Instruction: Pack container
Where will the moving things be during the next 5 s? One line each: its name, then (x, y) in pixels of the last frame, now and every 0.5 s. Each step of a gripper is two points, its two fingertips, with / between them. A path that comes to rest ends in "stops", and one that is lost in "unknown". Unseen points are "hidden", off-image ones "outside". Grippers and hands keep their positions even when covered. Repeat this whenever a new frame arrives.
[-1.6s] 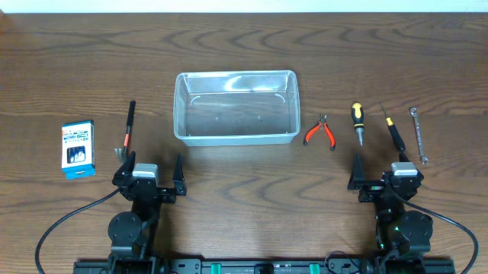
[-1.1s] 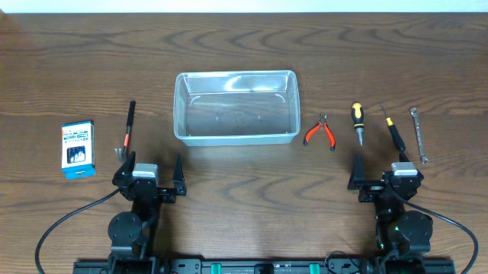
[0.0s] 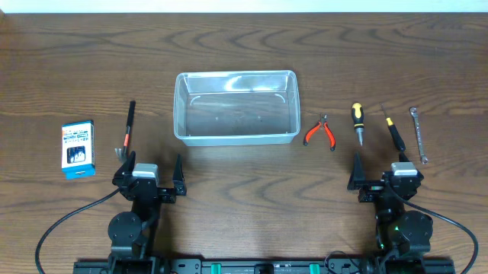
robot's left gripper: (137, 152)/(178, 156) (137, 160)/(177, 161) (127, 166)/(169, 162) stops
robot's right gripper: (356, 154)/(398, 153) (352, 154)/(392, 153) (351, 137)/(394, 137) (342, 132)/(381, 124) (324, 145)/(358, 134) (319, 153)/(350, 142) (316, 139)/(347, 126) (317, 146)/(346, 133) (323, 142)/(340, 134) (329, 139)/(333, 137) (330, 139)/(332, 138)

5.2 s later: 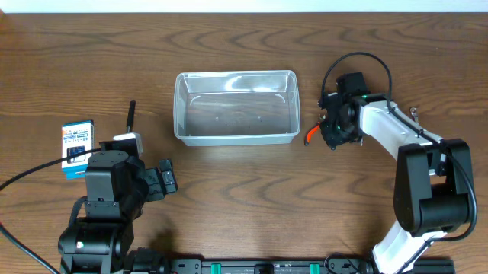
red-handled pliers: (321, 132) (301, 91) (260, 107) (261, 125) stops
robot's right gripper: (330, 138)/(332, 137) (331, 73)/(333, 72) (268, 103)/(269, 101) (267, 125)/(268, 123) (262, 135)/(274, 115) (313, 64)/(354, 50) (369, 97)/(411, 97) (353, 118)/(389, 116) (344, 128)/(377, 125) (347, 126)/(372, 124) (355, 126)/(363, 125)

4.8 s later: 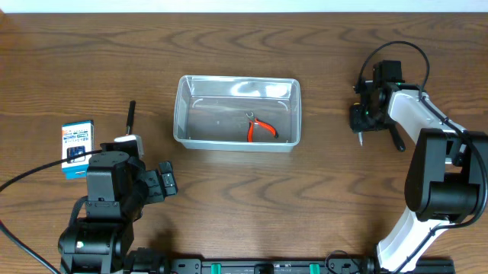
stubby yellow and black screwdriver: (358, 123) (358, 123) (359, 123) (338, 122) (277, 110) (258, 122) (258, 127) stops
robot's right gripper: (353, 126)/(366, 124) (356, 126)/(363, 125) (356, 126)/(363, 125) (345, 105)/(352, 103) (265, 107)/(268, 99) (257, 126)/(258, 119) (255, 142)/(262, 111) (296, 89)/(323, 59) (400, 100)/(451, 95) (387, 167)/(436, 172) (382, 139)/(425, 135)

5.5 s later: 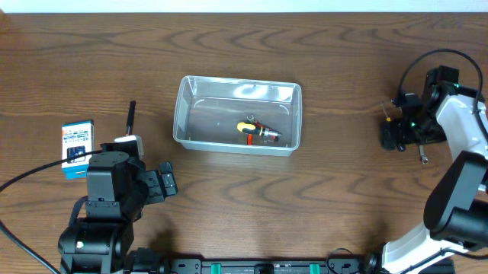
thin black screwdriver with yellow collar: (393, 129) (393, 129) (393, 129) (393, 129) (391, 129) (389, 130) (364, 111) (317, 74) (291, 84) (272, 112) (270, 114)
robot's left gripper: (129, 166)/(170, 162) (129, 166)/(170, 161) (129, 166)/(170, 161) (129, 166)/(170, 161) (129, 166)/(170, 161) (129, 166)/(170, 161) (129, 166)/(170, 161) (97, 154)/(141, 141) (52, 131)/(97, 111) stops
robot's right gripper: (383, 144)/(419, 139) (385, 131)/(420, 122) (379, 135)/(412, 126) (378, 138)/(404, 130) (383, 136)/(397, 132) (387, 134)/(391, 133) (382, 133)/(386, 132) (325, 64)/(329, 61) (272, 94)/(274, 90) (271, 116)/(272, 112) (269, 119)/(271, 115)

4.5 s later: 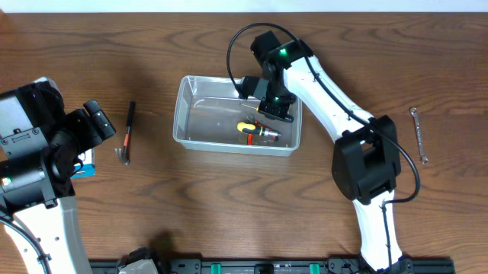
clear plastic container: (238, 116) (238, 116) (238, 116) (239, 116) (239, 116) (245, 112) (255, 107) stops
red-handled pliers: (261, 130) (261, 130) (261, 130) (261, 130) (262, 130) (267, 127) (275, 123) stops
stubby yellow and black screwdriver: (258, 131) (258, 131) (258, 131) (259, 131) (260, 131) (265, 128) (274, 123) stops
thin black screwdriver with yellow collar: (271, 113) (269, 114) (269, 115) (269, 116) (270, 118) (276, 115) (285, 111) (287, 110) (287, 110) (287, 110) hidden
robot's right gripper: (271, 117)/(272, 113) (269, 119)/(271, 115) (268, 119)/(271, 112) (268, 116)/(269, 113) (282, 117)/(282, 117) (293, 116)/(293, 116) (301, 110)/(301, 110) (273, 118)/(273, 118) (235, 112)/(235, 112) (231, 113)/(231, 113) (235, 121)/(235, 121)

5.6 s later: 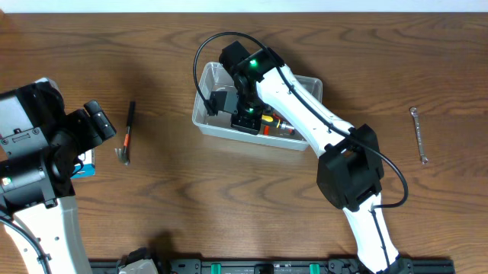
robot's right gripper: (240, 131)/(240, 131) (242, 140)/(242, 140) (246, 112)/(247, 110) (363, 68)/(407, 54) (409, 132)/(461, 139) (433, 133)/(476, 142) (414, 131)/(451, 130) (402, 133)/(435, 129) (405, 134)/(425, 131) (411, 133)/(418, 132) (413, 132)/(415, 132)

